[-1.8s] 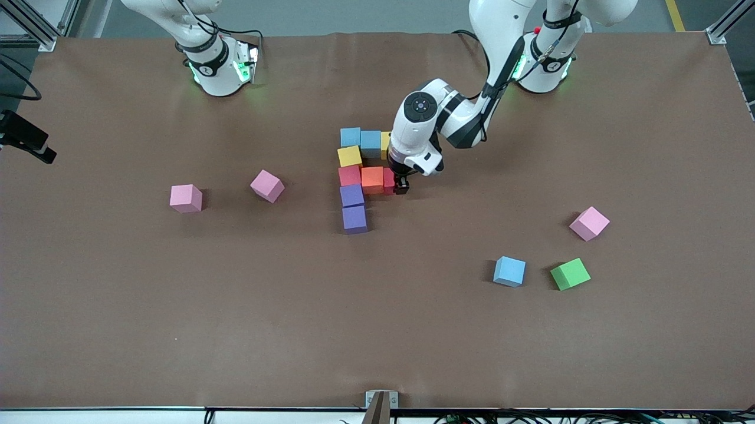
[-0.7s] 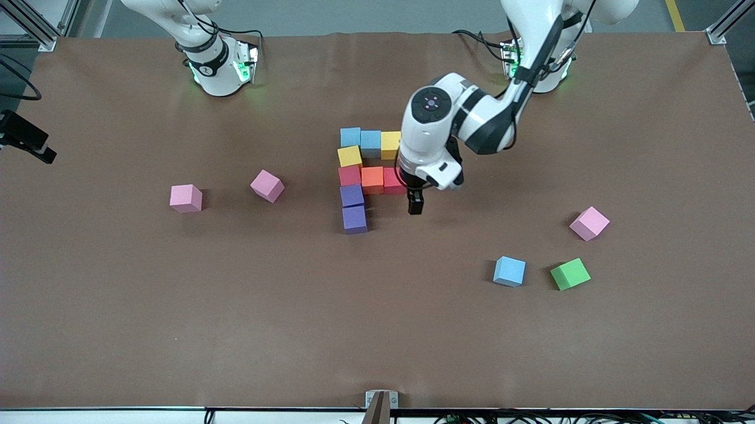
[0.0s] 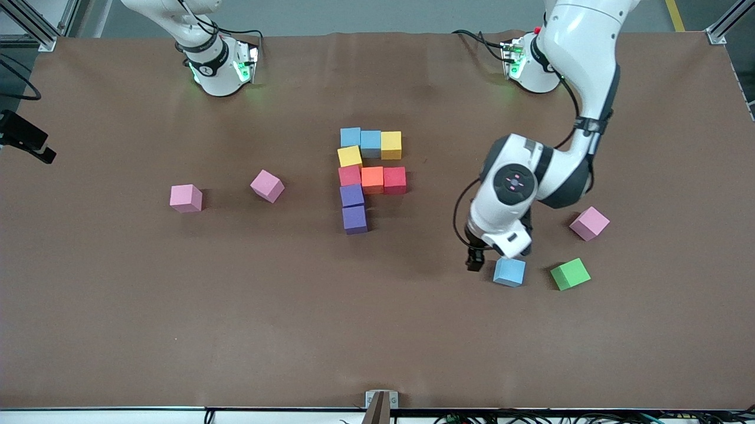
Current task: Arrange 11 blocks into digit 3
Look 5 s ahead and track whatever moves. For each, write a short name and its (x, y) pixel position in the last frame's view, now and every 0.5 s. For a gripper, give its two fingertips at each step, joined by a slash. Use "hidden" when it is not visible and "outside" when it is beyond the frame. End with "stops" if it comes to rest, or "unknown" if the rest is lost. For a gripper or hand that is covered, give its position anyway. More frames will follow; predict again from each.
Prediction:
light blue cube: (510, 271) (510, 271) (510, 271) (510, 271) (510, 271) (510, 270) (491, 266) (431, 242) (402, 229) (383, 221) (378, 219)
robot's left gripper: (469, 262)/(470, 230) (515, 280)/(518, 247) (508, 282)/(512, 250) (508, 282)/(512, 250) (512, 282)/(515, 250) (511, 284)/(517, 254) (500, 279)/(505, 260) (430, 249)/(433, 231) (400, 229)/(399, 212) (386, 229)/(385, 211) (382, 225)/(381, 208)

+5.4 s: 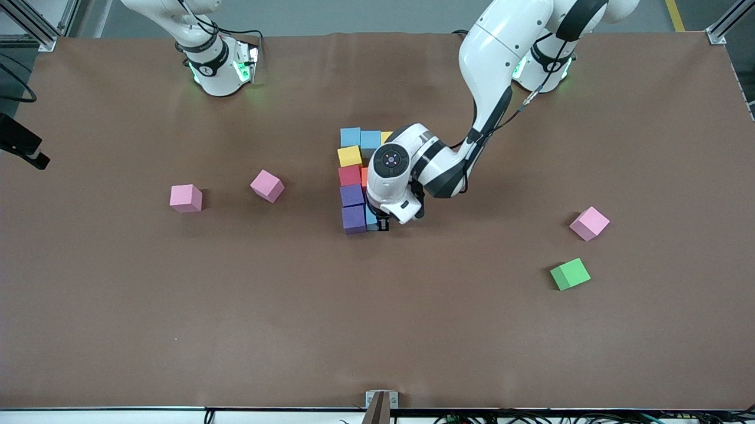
robot's left gripper: (381, 225)/(380, 208) (380, 225)/(379, 208) (379, 231)/(379, 202) (373, 233)/(373, 203) (392, 239)/(390, 207) (453, 264)/(456, 230) (495, 271)/(504, 238) (528, 270)/(544, 241) (545, 266)/(569, 244) (562, 276)/(590, 259) (562, 283)/(590, 268)

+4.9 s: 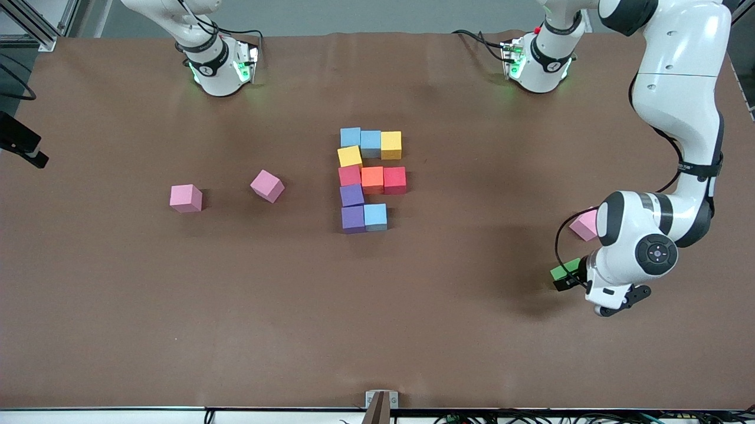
green cube: (570, 274) (569, 274) (548, 273) (468, 255) (429, 238) (405, 226) (400, 224) (401, 217) stops
robot's left gripper: (561, 283)/(589, 268) (561, 283)/(584, 271) (543, 284)/(559, 272) (466, 267)/(476, 251) (427, 245)/(429, 227) (405, 234)/(404, 216) (402, 233)/(400, 215) (404, 226)/(402, 209) stops

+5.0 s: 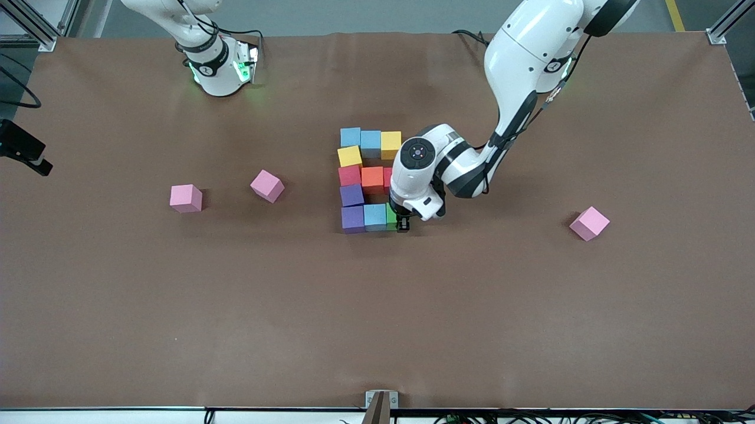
robot's left gripper: (400, 227)/(399, 210) (400, 227)/(399, 210) (400, 234)/(400, 207) (400, 236)/(399, 207) (412, 226)/(412, 196) (453, 233)/(454, 198) (500, 235)/(514, 198) (551, 244)/(578, 214) (605, 232)/(640, 206) (655, 225)/(693, 200) (671, 204)/(719, 186)

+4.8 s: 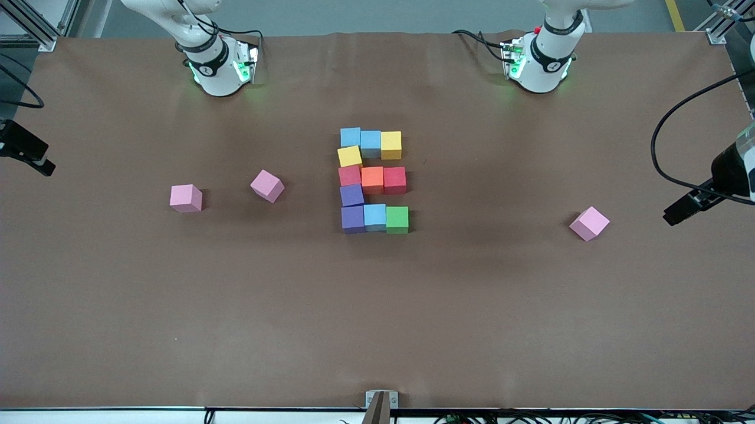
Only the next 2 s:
robot's left gripper: (671, 220)/(712, 196) (651, 179)/(700, 170) (626, 133)/(676, 131) (615, 125)/(665, 125) (621, 128)/(671, 128)

